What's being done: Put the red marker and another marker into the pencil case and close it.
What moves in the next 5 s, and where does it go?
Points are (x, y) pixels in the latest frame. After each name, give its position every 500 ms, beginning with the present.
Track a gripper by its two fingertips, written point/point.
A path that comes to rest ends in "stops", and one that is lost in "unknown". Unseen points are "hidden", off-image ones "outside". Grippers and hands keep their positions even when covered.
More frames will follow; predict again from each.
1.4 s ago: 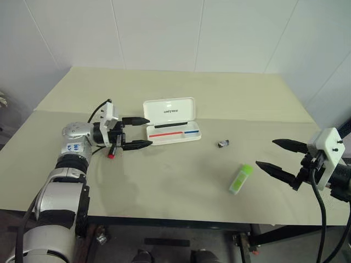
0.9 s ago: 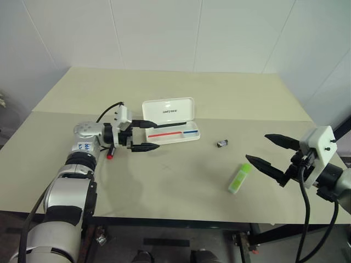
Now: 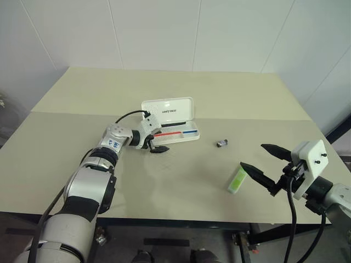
white pencil case: (171, 121) (172, 122) (172, 122) (167, 145) (168, 151) (169, 155) stops
black marker with red cap: hidden hidden (114, 145) (114, 145) (114, 145) (114, 145) (114, 145) (114, 145) (115, 144) (115, 144) (136, 138)
left gripper: (162, 132)/(169, 148) (162, 134)/(167, 148) (162, 136)/(164, 148) (154, 158)/(153, 171) (155, 164)/(155, 178) (162, 165)/(161, 189) (164, 152)/(166, 177) (115, 116)/(134, 129) (111, 131)/(130, 137) (108, 142)/(126, 144) (133, 135)/(144, 139)
right gripper: (261, 145)/(240, 163) (259, 146)/(241, 165) (258, 147)/(242, 168) (253, 148)/(239, 169) (249, 148)/(235, 169) (247, 148)/(234, 169) (246, 151)/(233, 172) (235, 141)/(225, 162) (232, 143)/(225, 166) stops

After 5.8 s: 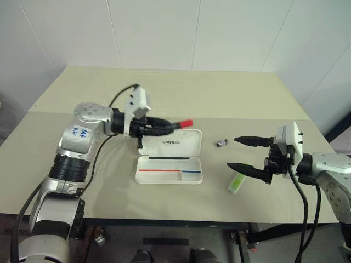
black marker with red cap: (169, 127) (176, 153) (173, 164) (173, 165) (172, 165) (170, 164) (172, 164) (173, 164) (170, 163) stops
green highlighter: (240, 178) (240, 178) (240, 178) (240, 178) (238, 178) (236, 176) (238, 175) (244, 172) (215, 166) (172, 166) (155, 170)
small wrapped eraser: (222, 144) (222, 144) (222, 144) (222, 144) (220, 143) (218, 142) (219, 143) (220, 143) (218, 142) (215, 141) (214, 140)
left gripper: (172, 124)/(174, 131) (180, 148)/(181, 157) (180, 152)/(180, 167) (178, 140)/(176, 165) (156, 134)/(154, 159) (140, 138)/(140, 163) (140, 139)/(140, 163) (143, 138)/(142, 163) (140, 139)/(139, 163) (133, 139)/(133, 164) (128, 141)/(129, 166)
right gripper: (234, 139)/(227, 164) (241, 144)/(231, 168) (247, 145)/(234, 168) (252, 148)/(232, 163) (253, 162)/(232, 165) (248, 170)/(229, 168) (245, 171)/(230, 170) (248, 167)/(236, 169) (214, 160)/(206, 166) (165, 158)/(161, 169) (146, 163)/(143, 174)

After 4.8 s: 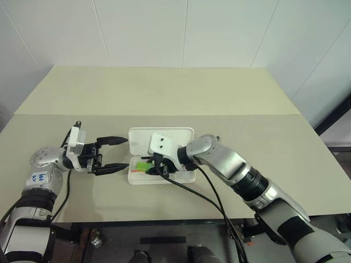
green highlighter: (157, 169) (152, 173) stops
small wrapped eraser: (214, 140) (214, 140) (214, 140) hidden (214, 140) (214, 140) (214, 140) (214, 140) (213, 146) (215, 150) (215, 150)
left gripper: (128, 140)/(129, 164) (128, 143)/(129, 168) (129, 142)/(129, 168) (133, 140)/(134, 164) (139, 137)/(140, 162) (144, 134)/(145, 159) (145, 135)/(145, 160) (145, 137)/(145, 162) stops
right gripper: (148, 161)/(145, 173) (142, 166)/(140, 177) (144, 163)/(140, 183) (178, 148)/(172, 173) (238, 122)/(220, 135) (227, 135)/(213, 150) (225, 130)/(212, 143) (223, 132)/(211, 142) (220, 138)/(208, 149) (218, 144)/(205, 156) (219, 145)/(204, 155)

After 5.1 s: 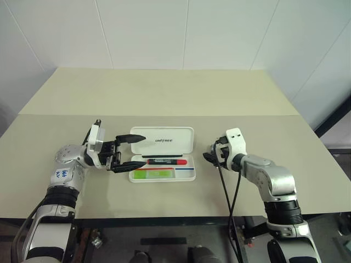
small wrapped eraser: (215, 150) (217, 151) (218, 144) (206, 149) (182, 171) (186, 171) (189, 173) stops
left gripper: (146, 138)/(147, 163) (146, 138)/(147, 163) (146, 137)/(146, 163) (145, 137)/(145, 162) (145, 137)/(145, 162) (144, 137)/(144, 162) (145, 133)/(146, 157) (147, 119)/(149, 135) (148, 113)/(149, 116) (144, 116)/(145, 118) (143, 121)/(144, 123)
right gripper: (219, 145)/(203, 154) (223, 151)/(207, 153) (222, 144)/(214, 147) (208, 146)/(204, 153) (183, 167)/(181, 175) (186, 165)/(183, 176) (188, 154)/(184, 177) (200, 134)/(192, 160) (216, 130)/(206, 155) (231, 134)/(225, 160) (240, 136)/(236, 163)

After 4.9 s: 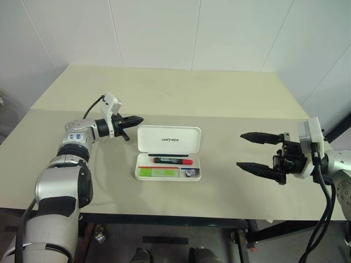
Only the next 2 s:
white pencil case: (168, 153) (169, 158) (169, 164) stops
left gripper: (143, 118)/(144, 120) (144, 133)/(145, 136) (151, 146)/(152, 148) (157, 152)/(156, 154) (161, 157)/(159, 159)

